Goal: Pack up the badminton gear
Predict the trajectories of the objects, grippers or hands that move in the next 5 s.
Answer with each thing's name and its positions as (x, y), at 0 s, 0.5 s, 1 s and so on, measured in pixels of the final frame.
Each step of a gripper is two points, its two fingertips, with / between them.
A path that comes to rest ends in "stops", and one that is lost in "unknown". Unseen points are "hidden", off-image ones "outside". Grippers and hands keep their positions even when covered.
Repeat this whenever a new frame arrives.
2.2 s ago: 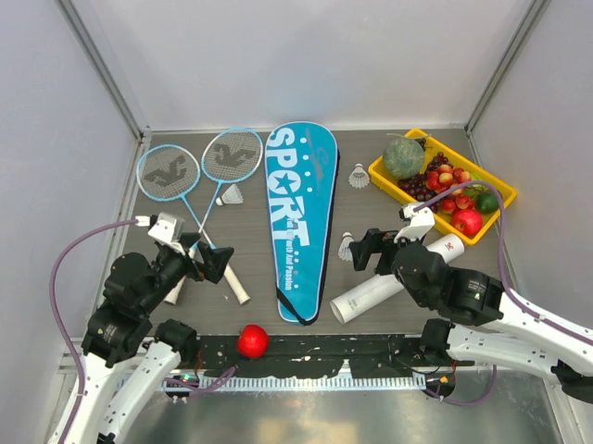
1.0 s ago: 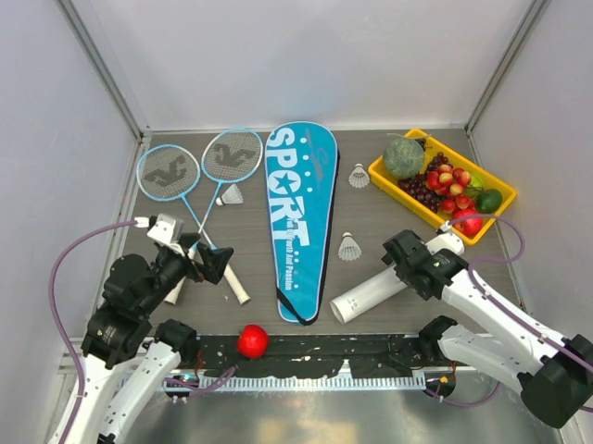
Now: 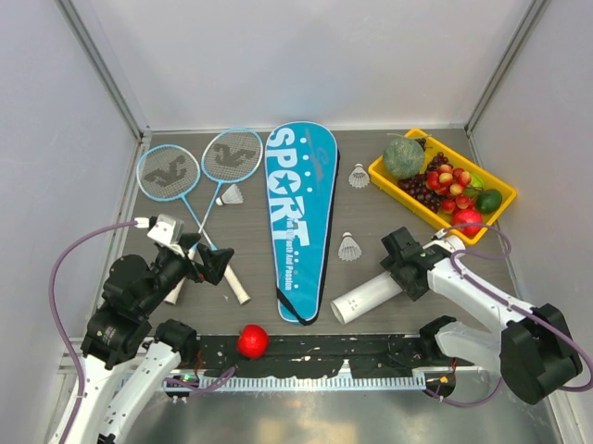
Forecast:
white shuttlecock tube: (398, 278) (415, 262) (400, 251) (345, 249) (311, 244) (308, 240) (307, 239) (300, 244) (271, 243) (244, 255) (240, 264)
clear round tube lid: (459, 244) (479, 216) (449, 189) (355, 166) (304, 149) (310, 145) (316, 143) (319, 156) (310, 173) (297, 203) (296, 223)
robot's left gripper: (202, 234)/(233, 248) (203, 234)/(234, 248) (222, 236)/(248, 250) (258, 211)/(273, 225) (283, 206)/(294, 221) (308, 209)/(315, 221) (312, 212)/(317, 220) (309, 221)/(318, 230) (274, 220)/(289, 240) (252, 231)/(266, 254) (251, 245)/(263, 270)
robot's right gripper: (391, 269)/(410, 290) (409, 266)/(424, 288) (389, 224)/(410, 233) (325, 240)/(338, 229) (299, 253)/(309, 238) (294, 248)/(305, 234) (293, 249)/(304, 234) (309, 252)/(324, 235) (373, 236)/(393, 222) (328, 218)/(342, 208) (299, 234)/(308, 223)

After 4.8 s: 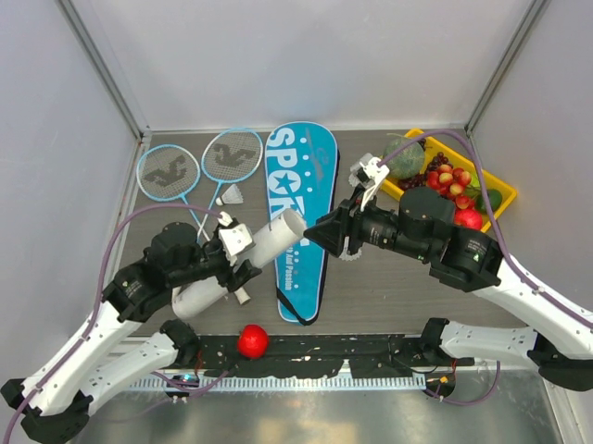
clear round tube lid: (295, 222) (297, 225) (300, 230) (307, 229) (311, 230) (320, 229) (342, 219) (369, 220) (396, 263) (396, 265) hidden
robot's left gripper: (250, 245)/(262, 269) (253, 246)/(265, 270) (253, 248)/(264, 273) (256, 243)/(266, 269) (258, 241)/(268, 267) (261, 239)/(270, 266) (250, 243)/(261, 268) (246, 243)/(258, 268) (238, 240)/(252, 265) stops
robot's right gripper: (305, 232)/(316, 221) (289, 238)/(299, 228) (293, 237)/(294, 236) (302, 236)/(303, 235) (307, 236)/(307, 235) (316, 236)/(316, 235) (338, 225)/(339, 225) (363, 216)/(364, 216) (389, 252)/(394, 253) (361, 242)/(380, 240) (346, 250)/(364, 236)

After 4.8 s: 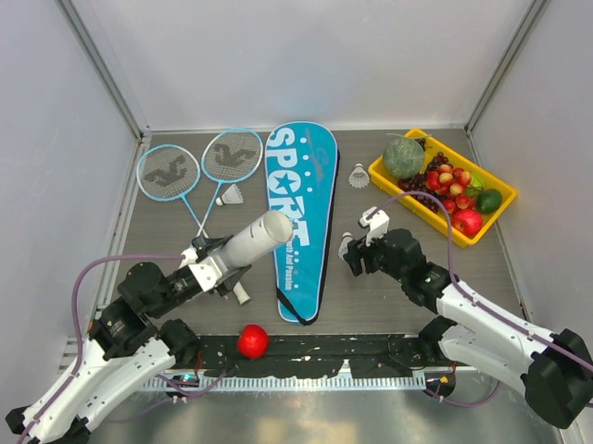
white shuttlecock tube: (234, 253) (234, 253) (234, 253) (234, 255) (235, 254) (236, 256) (238, 261) stops
white shuttlecock: (349, 248) (349, 248) hidden (347, 237) (351, 208) (340, 255) (322, 259) (298, 262) hidden hidden hidden
robot's left gripper: (237, 238)/(252, 263) (237, 238)/(252, 263) (237, 238)/(252, 263) (238, 238)/(253, 263) (242, 238)/(255, 263) (247, 241)/(257, 267) (249, 246)/(259, 272) stops
robot's right gripper: (346, 255)/(365, 243) (348, 250)/(360, 233) (348, 251)/(356, 236) (356, 240)/(356, 239) (362, 206)/(362, 206) (349, 250)/(349, 249) (331, 257)/(332, 257) (303, 263)/(303, 263) (298, 256)/(299, 254) (297, 252)/(298, 251) (295, 250)/(295, 250)

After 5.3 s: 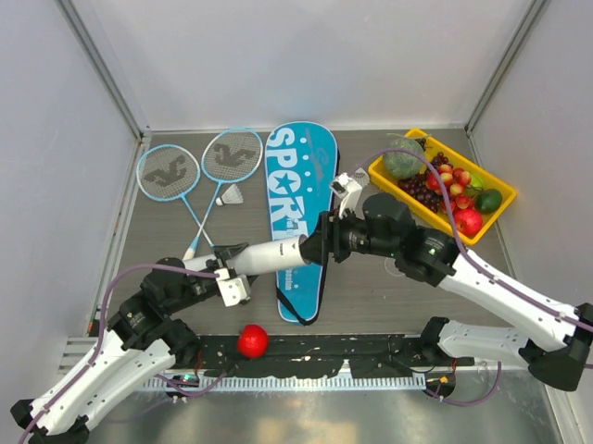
white shuttlecock: (359, 177) (359, 177) hidden hidden hidden (351, 154) (341, 186) (330, 226) (306, 244) (292, 246) hidden
robot's right gripper: (297, 250)/(310, 243) (326, 200)/(350, 186) (349, 172)/(363, 157) (357, 178)/(364, 163) (359, 166)/(360, 164) (358, 147)/(358, 147) (343, 181)/(343, 180) (338, 223)/(338, 222) (309, 240)/(310, 239) (293, 242)/(293, 241) (286, 239)/(287, 239)

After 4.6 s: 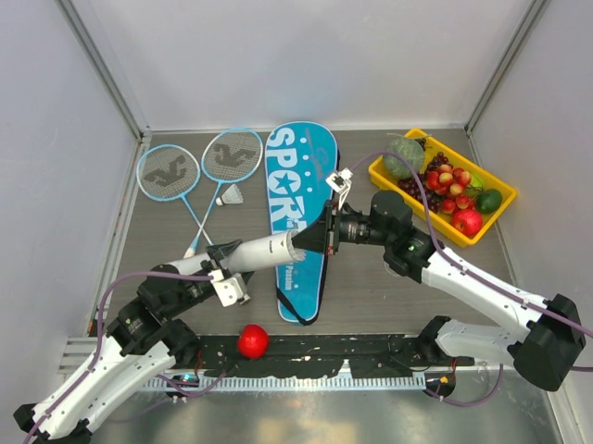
white shuttlecock tube: (237, 257) (238, 256) (240, 255) (227, 251) (211, 245) (210, 243) (210, 240) (210, 239) (211, 239) (220, 238) (232, 245)
white shuttlecock: (230, 196) (230, 196) (230, 196) (230, 196) (230, 196) (230, 196) (230, 196) (236, 194) (263, 185) (308, 184) (323, 203)
robot's left gripper: (244, 244)/(255, 268) (244, 243)/(255, 267) (243, 242)/(255, 266) (239, 239)/(252, 262) (215, 228)/(234, 248) (204, 223)/(227, 242) (208, 224)/(230, 243) (209, 224)/(231, 243) (213, 223)/(234, 243) (222, 224)/(241, 244) (235, 232)/(250, 254)
robot's right gripper: (289, 243)/(290, 242) (286, 238)/(286, 238) (282, 239)/(287, 236) (291, 232)/(302, 222) (293, 179)/(308, 176) (250, 177)/(261, 179) (231, 188)/(239, 191) (230, 201)/(230, 201) (264, 181)/(265, 181) (313, 191)/(313, 191) (333, 212)/(334, 212)

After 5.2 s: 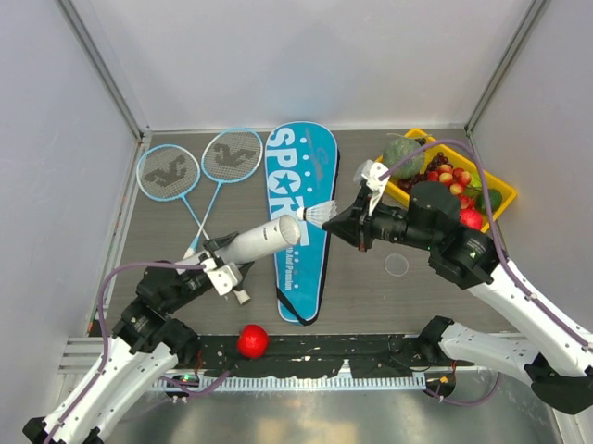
clear round tube lid: (396, 265) (396, 265) (396, 265) (396, 265) (396, 265) (396, 265) (396, 265) (396, 265) (396, 265) (393, 260) (363, 232)
white shuttlecock: (318, 215) (304, 238) hidden hidden hidden hidden hidden hidden hidden hidden hidden
robot's left gripper: (241, 235)/(254, 259) (246, 239)/(258, 263) (250, 242)/(260, 267) (252, 244)/(261, 270) (251, 244)/(260, 270) (248, 242)/(259, 268) stops
robot's right gripper: (324, 225)/(324, 224) (301, 249)/(301, 249) (309, 246)/(310, 246) (292, 253)/(292, 252) (288, 260)/(295, 244) (328, 233)/(346, 222) (387, 233)/(403, 241) (397, 259)/(407, 268) (399, 269)/(407, 276) (403, 268)/(404, 269) (382, 223)/(383, 223)

